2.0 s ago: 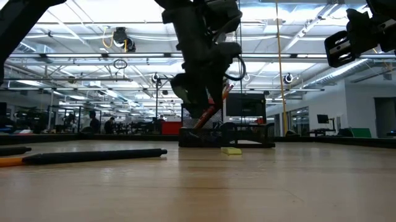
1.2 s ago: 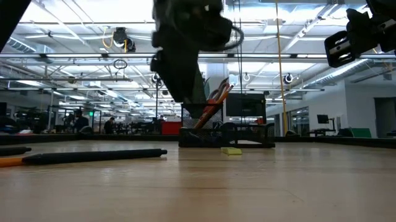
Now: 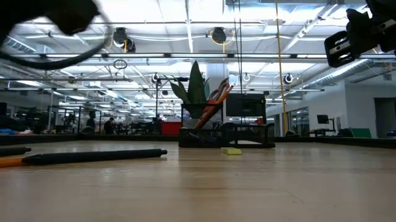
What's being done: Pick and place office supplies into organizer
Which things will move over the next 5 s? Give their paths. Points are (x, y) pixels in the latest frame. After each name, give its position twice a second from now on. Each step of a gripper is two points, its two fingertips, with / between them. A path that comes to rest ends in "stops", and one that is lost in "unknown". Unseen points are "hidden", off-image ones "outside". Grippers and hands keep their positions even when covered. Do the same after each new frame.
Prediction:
black pen: (6, 152) (6, 152) (6, 152) (6, 152) (6, 152) (6, 152) (6, 152) (7, 152) (13, 152) (29, 146) (66, 126)
robot's left gripper: outside outside outside outside outside outside outside outside outside outside (51, 134)/(52, 132)

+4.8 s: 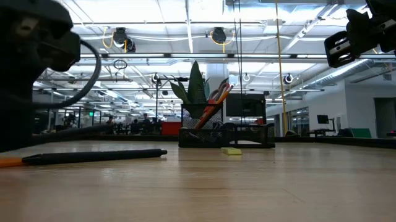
black pen: (49, 138) (92, 110) (134, 71) (170, 39) (179, 37) (184, 36) (186, 37) (188, 37) (190, 43) (193, 55) (196, 68)
robot's left gripper: (28, 145)/(30, 144) (85, 116)/(87, 115) (147, 54)/(148, 51) (167, 49)/(168, 46) (179, 45)/(180, 42) (182, 41)/(183, 39) (185, 44)/(186, 42) (185, 43)/(186, 41) (185, 44)/(186, 42) (175, 67)/(181, 57) (137, 65)/(146, 54)
robot's right gripper: (371, 13)/(352, 24) (371, 12)/(352, 24) outside outside outside/(275, 21) (235, 9)/(227, 36) outside/(204, 28) (202, 13)/(199, 35) (201, 19)/(200, 24) (200, 23)/(200, 27) (198, 46)/(199, 48)

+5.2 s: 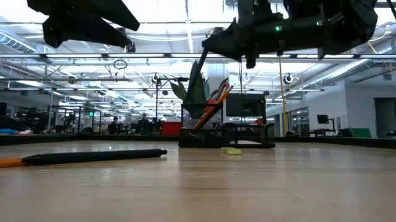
black pen: (197, 73) (205, 79) (192, 97) (193, 103) (193, 109) (194, 113) stops
orange pencil: (56, 159) (56, 159) (56, 159) (56, 159) (56, 159) (56, 159) (59, 160) (67, 160) (84, 155) (107, 143) (143, 127)
black pen: (95, 157) (95, 157) (95, 157) (95, 157) (95, 157) (94, 157) (92, 157) (99, 159) (111, 163) stops
robot's left gripper: (130, 44)/(139, 29) (130, 41)/(138, 25) (131, 41)/(139, 25) (130, 43)/(138, 26) (128, 46)/(136, 28) (60, 103)/(68, 89) (23, 161)/(26, 157) outside (35, 160)/(35, 160) (89, 144)/(90, 143) (127, 125)/(128, 125)
robot's right gripper: (204, 46)/(205, 48) (212, 51)/(213, 52) (195, 71)/(197, 72) (191, 81)/(195, 81) (185, 60)/(192, 62) (222, 6)/(218, 17) (246, 11)/(240, 20) (244, 7)/(239, 18) (246, 26)/(242, 36) (247, 62)/(243, 78) (219, 84)/(217, 104)

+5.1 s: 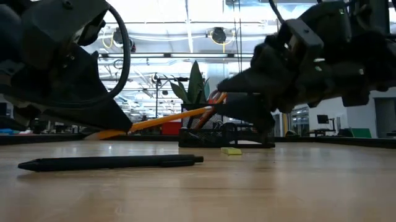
orange pencil: (150, 123) (165, 107) (173, 101) (175, 90) (177, 80) (193, 63) (205, 61) (207, 67) (208, 78) (205, 93) (202, 102)
robot's left gripper: (128, 124)/(129, 124) (146, 108)/(146, 108) (156, 102)/(157, 101) (158, 102)/(161, 100) (125, 37)/(126, 34) (121, 0)/outside (130, 18)/(132, 17) (170, 12)/(170, 10) (151, 32)/(151, 32) (151, 29)/(152, 26) (152, 29)/(152, 26)
robot's right gripper: (222, 91)/(219, 110) (221, 95)/(221, 115) (212, 85)/(211, 102) (213, 80)/(213, 82) (213, 67)/(212, 69) (224, 33)/(224, 34) (217, 38)/(218, 38) (217, 40)/(217, 40) (217, 50)/(218, 50) (212, 70)/(212, 70) (208, 90)/(209, 89)

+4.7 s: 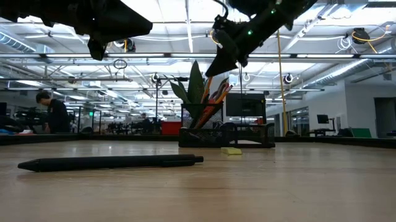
black pen: (111, 163) (111, 163) (111, 163) (111, 163) (111, 163) (111, 163) (112, 162) (114, 159) (134, 136) (167, 100) (200, 64)
robot's left gripper: (151, 29)/(152, 26) (151, 31)/(151, 28) (141, 46)/(142, 43) (116, 82)/(114, 64) (86, 131)/(77, 124) (97, 179)/(93, 183) (91, 187)/(89, 190) (99, 173)/(98, 174) (121, 122)/(122, 120) (162, 65)/(163, 61) (201, 55)/(203, 52)
robot's right gripper: (209, 73)/(210, 73) (205, 90)/(208, 88) (208, 37)/(211, 41) (237, 28)/(231, 35) (252, 43)/(246, 50) (247, 27)/(241, 38) (258, 47)/(251, 58) (260, 49)/(253, 61) (258, 38)/(251, 54) (285, 33)/(272, 57) (276, 29)/(266, 55)

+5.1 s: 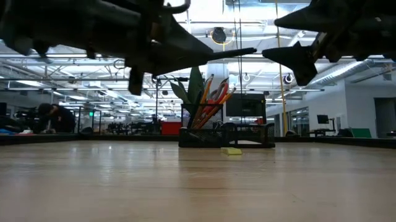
black pen: (206, 57) (214, 54) (221, 51) (226, 46) (230, 39) (230, 41) (228, 49) (205, 42) (198, 62) (196, 107) (196, 109)
robot's left gripper: (206, 56)/(208, 52) (218, 51)/(220, 47) (221, 49)/(222, 46) (221, 49)/(223, 44) (221, 39)/(223, 32) (221, 41)/(223, 34) (182, 51)/(187, 40) (149, 55)/(154, 38) stops
robot's right gripper: (274, 25)/(264, 52) (260, 32)/(254, 57) (254, 29)/(249, 51) (252, 37)/(251, 41) (250, 30)/(250, 31) (250, 30)/(250, 30) (248, 37)/(248, 37) (219, 30)/(219, 30) (206, 50)/(206, 50) (201, 88)/(202, 88) (194, 95)/(198, 93)

